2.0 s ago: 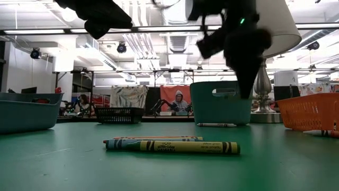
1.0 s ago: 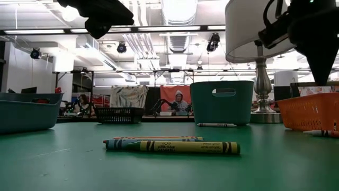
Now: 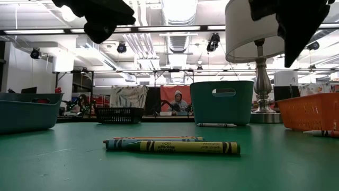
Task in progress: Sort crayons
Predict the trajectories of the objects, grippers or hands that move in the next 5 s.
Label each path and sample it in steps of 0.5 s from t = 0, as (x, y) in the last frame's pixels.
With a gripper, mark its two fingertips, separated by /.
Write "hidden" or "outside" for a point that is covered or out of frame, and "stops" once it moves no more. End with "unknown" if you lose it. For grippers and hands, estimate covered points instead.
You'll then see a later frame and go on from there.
red-orange crayon: (148, 140) (148, 140) (148, 140) (148, 140) (148, 140) (148, 140) (147, 137) (145, 135) (120, 76) (38, 51) (17, 72)
robot's left gripper: (132, 20)/(131, 15) (162, 30)/(162, 26) (174, 68)/(175, 66) (170, 82)/(172, 78) (162, 94)/(164, 91) (158, 125)/(159, 129) (151, 132)/(153, 138) (151, 134)/(151, 134) (139, 70)/(139, 70) (49, 56)/(49, 56) outside
robot's right gripper: (290, 65)/(289, 67) (268, 30)/(264, 35) (276, 25)/(270, 31) (280, 20)/(272, 29) (273, 20)/(267, 27) (270, 21)/(264, 28) stops

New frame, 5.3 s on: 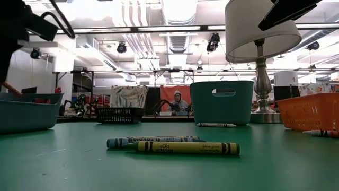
robot's left gripper: outside (3, 86)/(4, 89) (21, 75)/(21, 77) (95, 26)/(94, 24) (99, 48)/(97, 48) (109, 35)/(107, 33) outside outside stops
robot's right gripper: (268, 23)/(263, 28) (268, 22)/(262, 28) (262, 22)/(258, 28) (233, 43)/(233, 46) (211, 74)/(212, 74) (211, 95)/(212, 95) (219, 113)/(220, 113) (218, 117)/(219, 117) (216, 115)/(218, 115) (217, 116)/(219, 116) (218, 117)/(220, 117)

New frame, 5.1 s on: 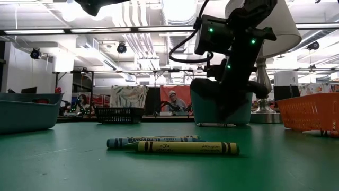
white crayon: (217, 125) (217, 125) (217, 125) (220, 125) (224, 126) (224, 126) (225, 126) (225, 123) (191, 65) (203, 76) (214, 87)
robot's right gripper: (219, 119)/(221, 119) (222, 123)/(223, 123) (219, 125)/(221, 125) (209, 117)/(211, 117) (219, 110)/(218, 109) (221, 124)/(217, 120) (223, 133)/(221, 131) (219, 122)/(219, 122) (185, 63)/(185, 63) (191, 58)/(191, 58) (212, 86)/(212, 86)

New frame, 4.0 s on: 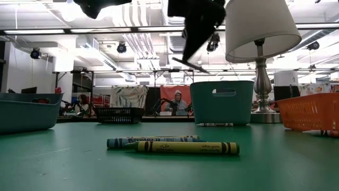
white crayon: (191, 65) (203, 76) (214, 87) (221, 93) hidden hidden hidden hidden hidden hidden hidden
robot's left gripper: outside outside outside outside outside outside (138, 8)/outside (136, 54)/(132, 49) (148, 100)/(144, 99) (153, 114)/(152, 118) (155, 121)/(154, 127)
robot's right gripper: (185, 63)/(185, 63) (191, 58)/(191, 58) (212, 86)/(212, 86) (213, 92)/(213, 91) (210, 81)/(211, 80) (209, 40)/(209, 42) (231, 12)/(229, 15) outside/(267, 2) outside outside outside

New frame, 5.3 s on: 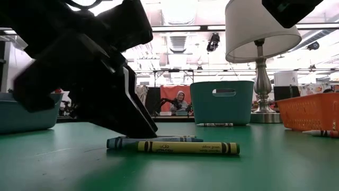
yellow crayon: (156, 140) (157, 136) (159, 132) (182, 50) hidden hidden hidden hidden hidden hidden (276, 48)
robot's left gripper: (154, 128)/(153, 135) (149, 130)/(149, 137) (148, 132)/(148, 132) (176, 52)/(176, 52) outside outside outside outside outside outside outside
robot's right gripper: outside outside outside/(275, 3) (256, 22)/(250, 26) outside outside outside outside outside outside (233, 24)/(233, 24)

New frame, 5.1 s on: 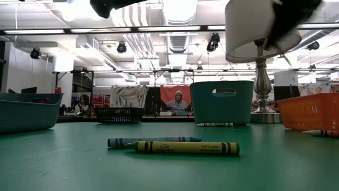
yellow crayon: (276, 48) (318, 80) hidden hidden hidden hidden hidden hidden hidden hidden hidden
blue crayon: (154, 142) (154, 142) (154, 142) (154, 142) (154, 142) (154, 142) (154, 142) (153, 141) (153, 139) (156, 111) (168, 5)
robot's left gripper: outside outside outside outside (141, 51)/(139, 38) (154, 89)/(154, 82) (159, 119)/(161, 120) (157, 134)/(159, 140) (153, 137)/(154, 140) (156, 128)/(156, 129) outside
robot's right gripper: (262, 47)/(262, 47) (305, 80)/(306, 79) (292, 68)/(296, 67) (261, 22)/(263, 26) (268, 15)/(268, 21) (269, 17)/(269, 22) (272, 30)/(272, 35) (272, 33)/(272, 37) (271, 33)/(272, 37) (261, 27)/(261, 32) outside/(239, 6)

